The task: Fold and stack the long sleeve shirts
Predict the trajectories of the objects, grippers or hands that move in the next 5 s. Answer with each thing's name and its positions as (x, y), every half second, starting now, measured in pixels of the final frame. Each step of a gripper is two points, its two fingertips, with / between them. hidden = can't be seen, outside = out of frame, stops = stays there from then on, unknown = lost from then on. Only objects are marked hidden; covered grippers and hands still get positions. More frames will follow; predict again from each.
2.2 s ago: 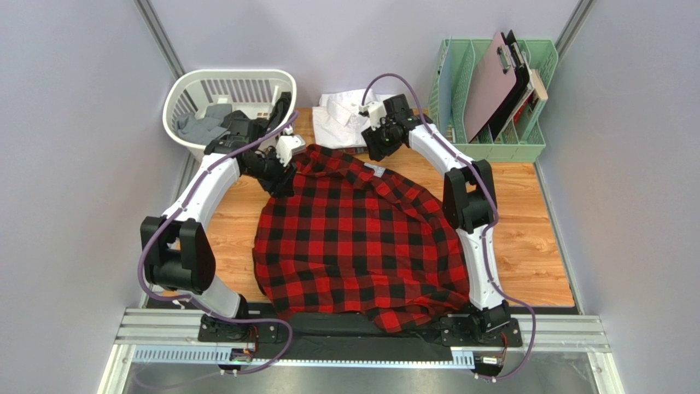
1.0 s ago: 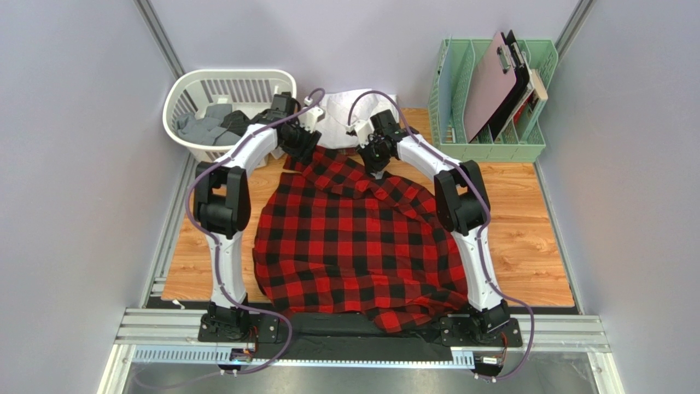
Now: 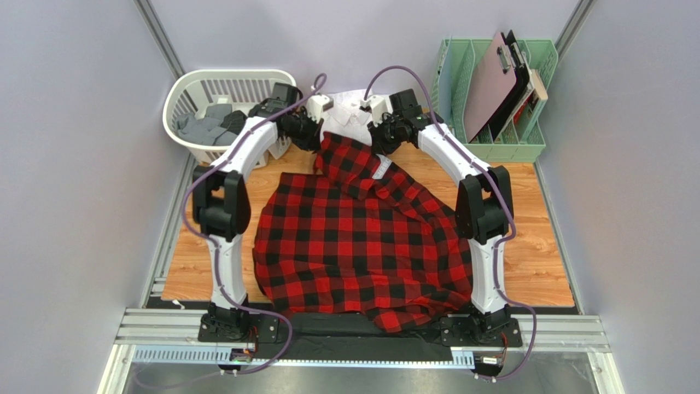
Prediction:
red and black plaid shirt: (360, 244) (365, 245) (368, 246) (369, 243) (369, 241) (371, 236) (371, 229) (372, 234) (373, 252) stops
robot's left gripper: (322, 148)/(322, 148) (350, 142)/(350, 142) (321, 147)/(327, 156) (300, 166)/(302, 171) (292, 172)/(293, 177) (293, 173)/(293, 173) (292, 150)/(292, 150) (288, 161)/(288, 161) (284, 206)/(284, 206) (281, 198)/(284, 208) (296, 194)/(302, 205)
robot's right gripper: (375, 151)/(375, 151) (394, 138)/(394, 138) (414, 155)/(414, 155) (422, 137)/(422, 137) (423, 136)/(423, 136) (429, 122)/(429, 122) (437, 118)/(437, 118) (444, 135)/(444, 135) (450, 192)/(450, 192) (440, 217)/(450, 205) (412, 210)/(424, 201)

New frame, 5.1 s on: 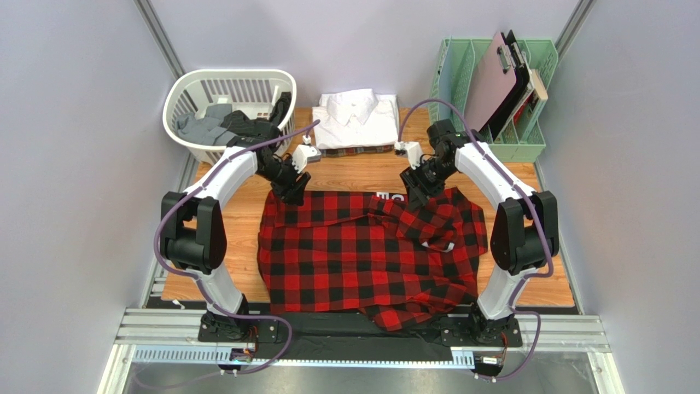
robot's left gripper: (297, 194)/(303, 204) (293, 189)/(298, 202) (301, 233)/(301, 254) (311, 222)/(313, 243) (310, 220)/(313, 241) (313, 219)/(318, 238) (316, 219)/(320, 238) (315, 220)/(320, 239) (315, 221)/(320, 240) (315, 221)/(320, 240) (334, 221)/(337, 244)
robot's right gripper: (411, 210)/(419, 204) (419, 234)/(419, 234) (427, 266)/(430, 246) (429, 259)/(440, 247) (429, 270)/(434, 265) (423, 255)/(424, 253) (422, 263)/(424, 260) (428, 261)/(438, 255) (427, 260)/(432, 257) (430, 255)/(430, 255) (412, 237)/(412, 237)

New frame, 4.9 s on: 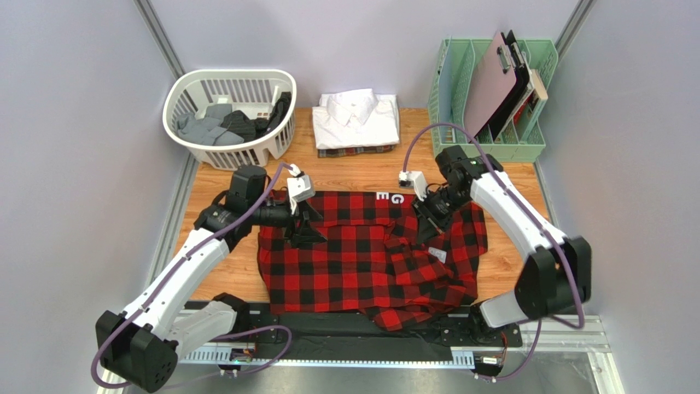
robot's left gripper: (323, 220)/(327, 239) (373, 226)/(372, 255) (395, 255)/(395, 255) (379, 309)/(379, 309) (370, 233)/(370, 233) (353, 249)/(353, 249) (350, 249)/(350, 249) (347, 252)/(347, 252) (338, 224)/(338, 224) (322, 205)/(322, 205) (285, 201)/(295, 212)
robot's right gripper: (419, 242)/(419, 242) (407, 245)/(407, 245) (409, 254)/(409, 253) (419, 212)/(428, 199) (423, 221)/(431, 218) (450, 196)/(465, 196) (450, 199)/(454, 199) (463, 207)/(466, 207) (457, 199)/(471, 198) (442, 217)/(448, 217) (451, 206)/(457, 205)

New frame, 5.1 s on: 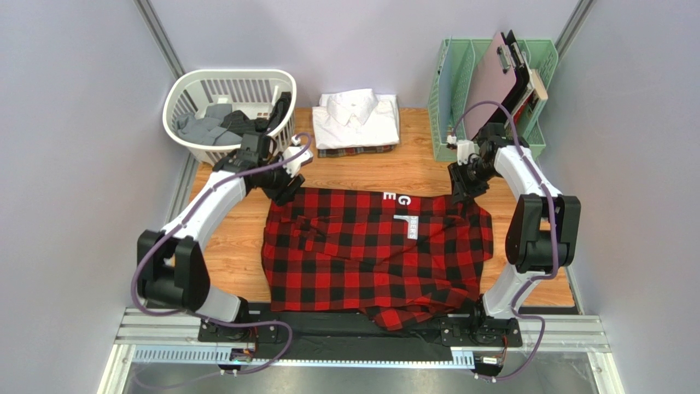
robot's left gripper: (284, 187)/(294, 200) (285, 183)/(291, 197) (286, 185)/(290, 197) (284, 190)/(284, 190) (284, 181)/(284, 181) (286, 166)/(291, 176) (285, 193)/(290, 201) (278, 198)/(283, 206) (286, 189)/(293, 203) (343, 232)/(341, 249) (356, 272)/(352, 283)
robot's right gripper: (453, 204)/(460, 202) (463, 237)/(468, 235) (469, 241)/(473, 239) (473, 238)/(477, 236) (473, 228)/(479, 225) (458, 187)/(464, 185) (459, 197)/(464, 196) (467, 202)/(474, 201) (461, 193)/(470, 191) (457, 188)/(466, 186) (461, 183)/(461, 183)

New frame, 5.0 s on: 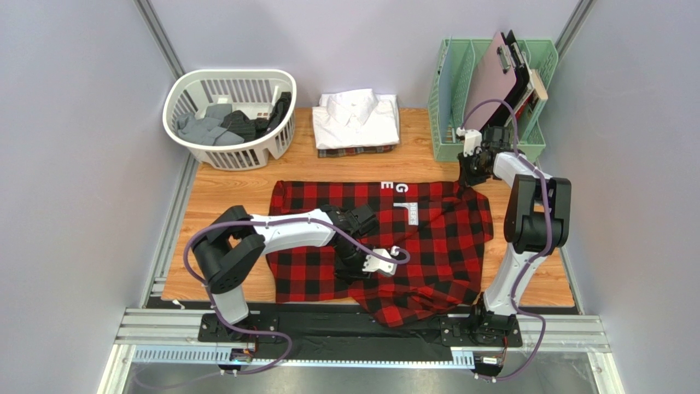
red and black plaid shirt: (380, 246) (381, 244) (380, 241) (379, 233) (378, 228) (378, 228) (378, 228) (378, 229) (380, 226) (381, 222) (381, 219)
robot's left gripper: (354, 273)/(351, 283) (345, 260)/(343, 273) (299, 217)/(303, 225) (288, 199)/(291, 204) (279, 226)/(284, 239) (277, 254)/(279, 268) (284, 267)/(283, 283) (283, 273)/(283, 273) (276, 264)/(276, 264) (279, 219)/(279, 219) (281, 203)/(281, 203)
robot's right gripper: (462, 183)/(462, 183) (460, 185)/(477, 180) (457, 214)/(470, 209) (448, 209)/(460, 203) (460, 256)/(468, 242) (461, 281)/(464, 269) (462, 272)/(462, 272) (463, 272)/(463, 272) (466, 261)/(466, 261) (459, 225)/(459, 225) (457, 203)/(457, 203)

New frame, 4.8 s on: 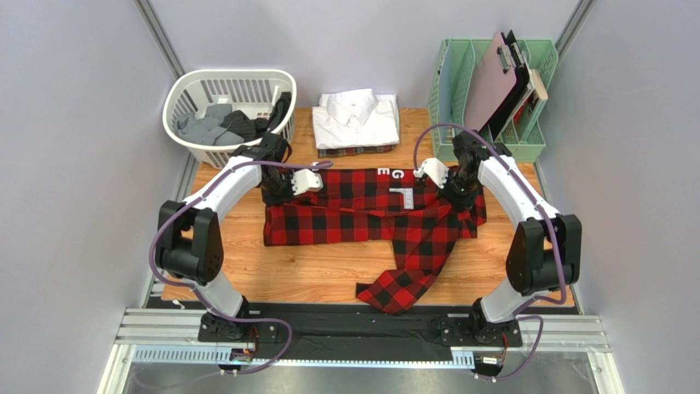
robot's left gripper: (279, 206)/(279, 206) (281, 205)/(281, 205) (281, 213)/(281, 213) (278, 214)/(278, 214) (276, 209)/(278, 215) (276, 219)/(280, 226) (273, 229)/(277, 237) (277, 191)/(292, 210) (264, 198)/(289, 214) (275, 209)/(294, 229) (292, 214)/(305, 235)
robot's right gripper: (459, 210)/(459, 210) (456, 206)/(456, 206) (457, 227)/(457, 227) (459, 225)/(459, 225) (456, 225)/(461, 218) (464, 240)/(469, 237) (465, 252)/(473, 246) (418, 273)/(418, 245) (394, 315)/(388, 288) (384, 266)/(384, 266) (407, 236)/(411, 228)

